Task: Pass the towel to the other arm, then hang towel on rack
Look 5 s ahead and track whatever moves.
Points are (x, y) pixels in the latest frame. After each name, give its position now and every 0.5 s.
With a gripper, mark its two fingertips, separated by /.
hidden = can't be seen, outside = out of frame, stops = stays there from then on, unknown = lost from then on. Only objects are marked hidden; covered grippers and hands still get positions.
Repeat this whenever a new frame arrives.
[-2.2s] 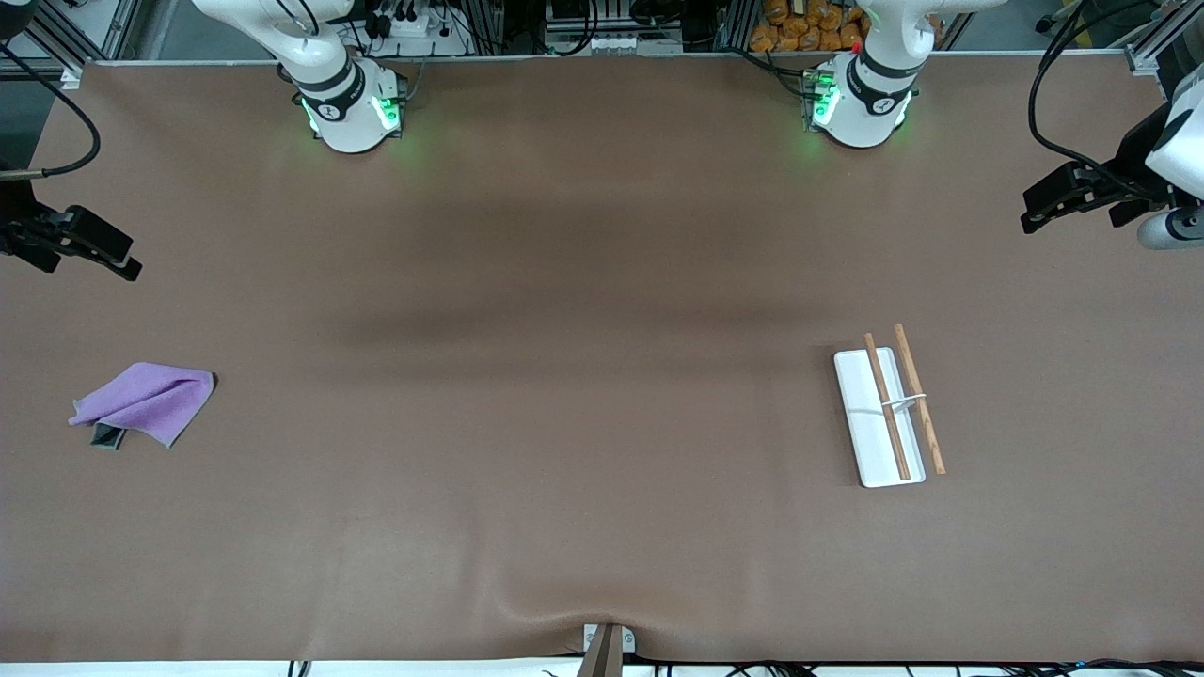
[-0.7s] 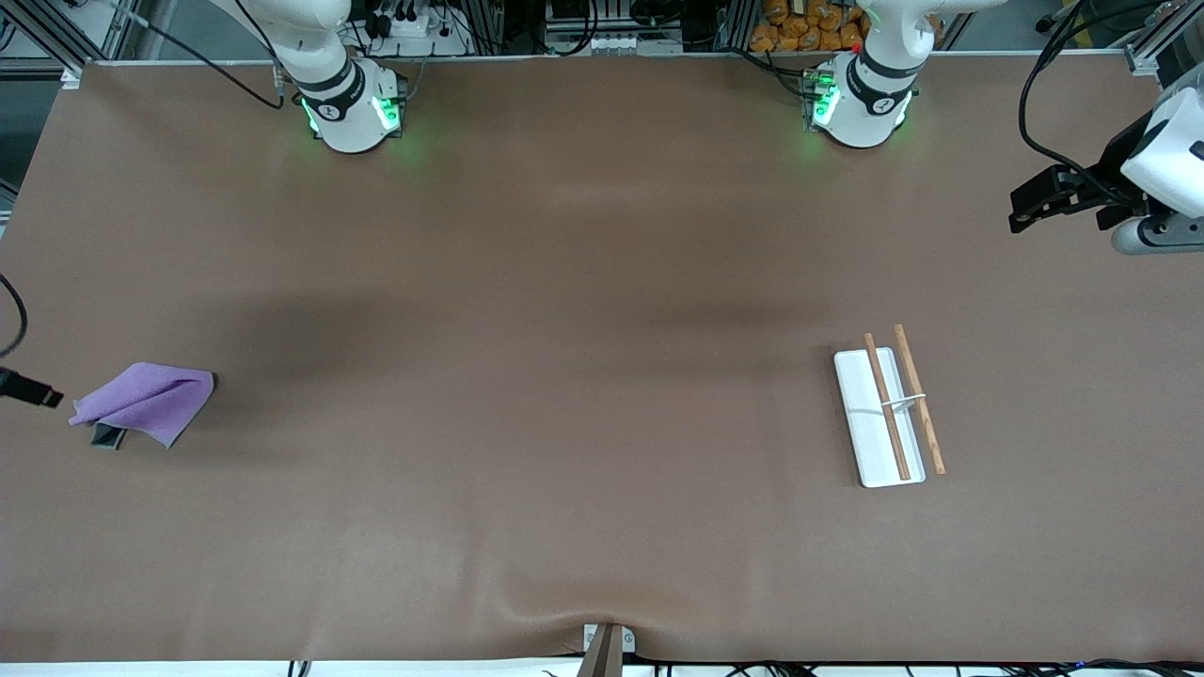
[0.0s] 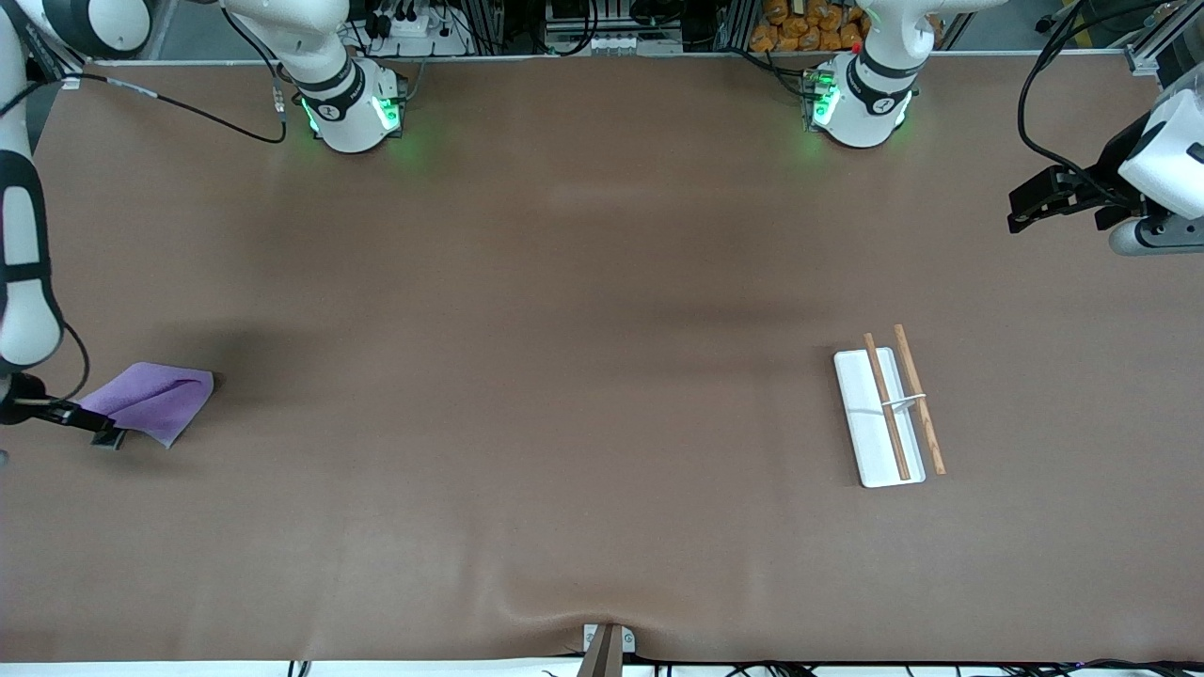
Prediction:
purple and grey towel: (147, 402) (147, 402) (147, 402) (156, 410) (247, 384) (401, 367) (548, 364) (668, 349) (686, 346) stops
robot's left gripper: (1013, 227)/(1093, 224) (1012, 227)/(1092, 224) (1009, 228)/(1087, 225) (1006, 228)/(1084, 225) (1004, 229)/(1082, 225) (1002, 229)/(1079, 226) (975, 239)/(1050, 235) (910, 287)/(970, 275) (837, 341)/(881, 323) (779, 392)/(801, 357) (723, 417)/(740, 375)
robot's right gripper: (59, 409)/(106, 424) (105, 413)/(136, 423) (123, 419)/(124, 419) (125, 409)/(126, 409) (197, 373)/(198, 373) (368, 350)/(369, 351) (504, 336)/(505, 338) (648, 320)/(648, 321) (688, 308)/(688, 309) (685, 313)/(685, 314) (681, 317)/(681, 319)

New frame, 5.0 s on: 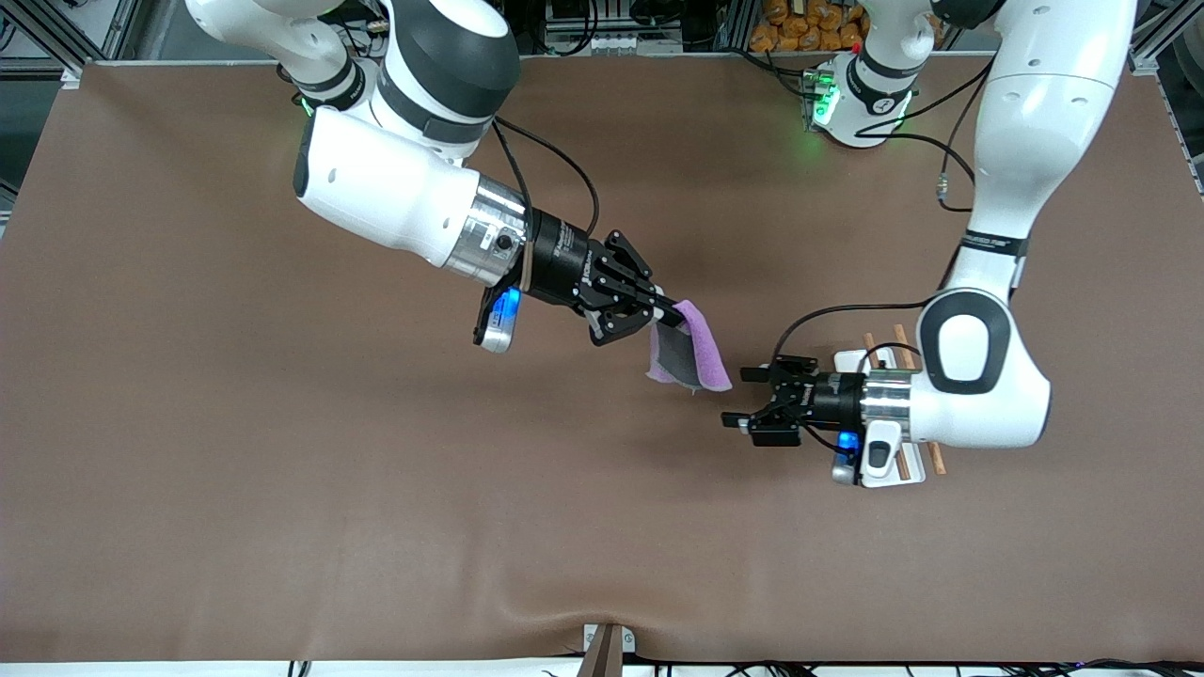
purple and grey towel: (689, 350) (679, 355) (678, 355) (676, 355) (675, 355) (679, 357) (742, 364) (832, 367) (830, 369) (843, 376) (871, 382)
robot's left gripper: (722, 417)/(738, 375) (691, 417)/(707, 370) (691, 415)/(706, 367) (680, 405)/(697, 361) (680, 389)/(688, 371) (689, 379)/(689, 377) (756, 361)/(756, 360) (855, 337)/(856, 337) (861, 341)/(862, 340) (878, 353)/(878, 353) (943, 368)/(944, 368)
robot's right gripper: (681, 317)/(681, 319) (680, 319)/(680, 320) (678, 321)/(678, 322) (678, 321)/(678, 322) (676, 321)/(676, 323) (675, 322)/(675, 324) (644, 305)/(646, 348) (530, 315)/(543, 380) (298, 369)/(341, 404) (97, 372)/(158, 384) (115, 329)/(178, 337)

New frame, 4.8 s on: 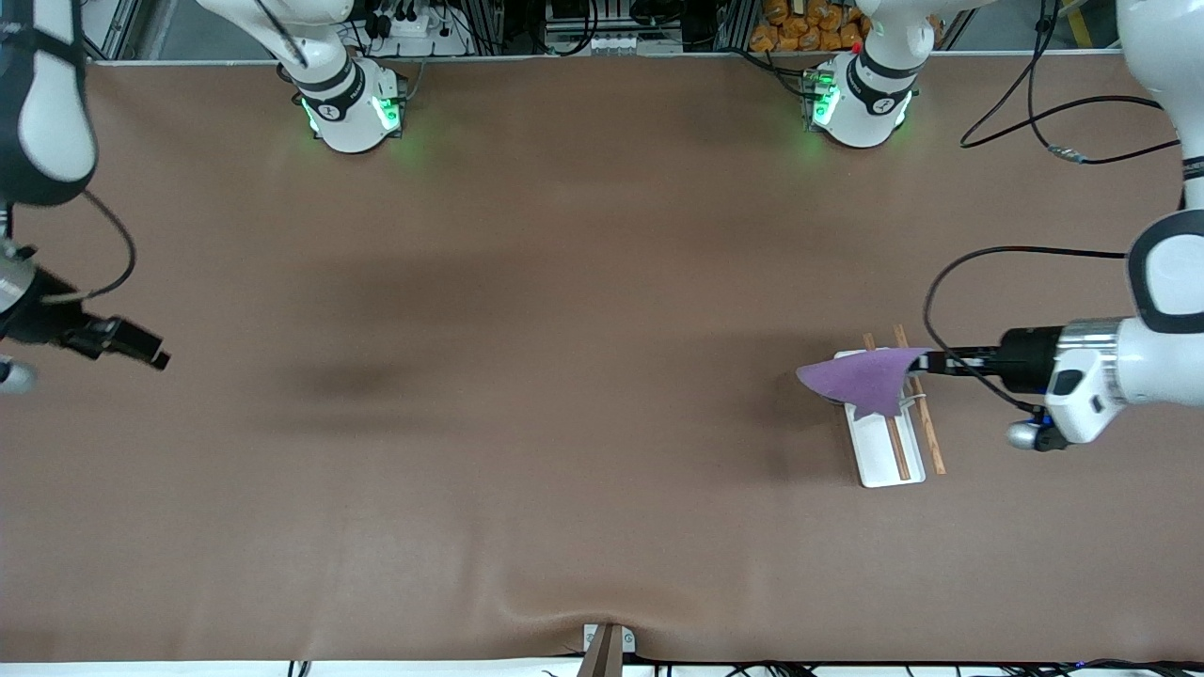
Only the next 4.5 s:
purple and grey towel: (864, 380) (881, 384) (899, 388) (910, 393) (892, 399) stops
robot's left gripper: (906, 362)/(907, 361) (972, 370)/(972, 370) (999, 369)/(1000, 369) (995, 364)/(1009, 367) (1026, 346)/(1062, 355) (1057, 305)/(1115, 305) (1083, 298)/(1159, 294) (1047, 261)/(1132, 261) (1021, 239)/(1101, 239) (1014, 235)/(1093, 233)
robot's right gripper: (101, 353)/(163, 363) (96, 310)/(163, 318) (112, 318)/(181, 323) (115, 316)/(187, 320) (104, 306)/(177, 312) (90, 301)/(164, 307) stops

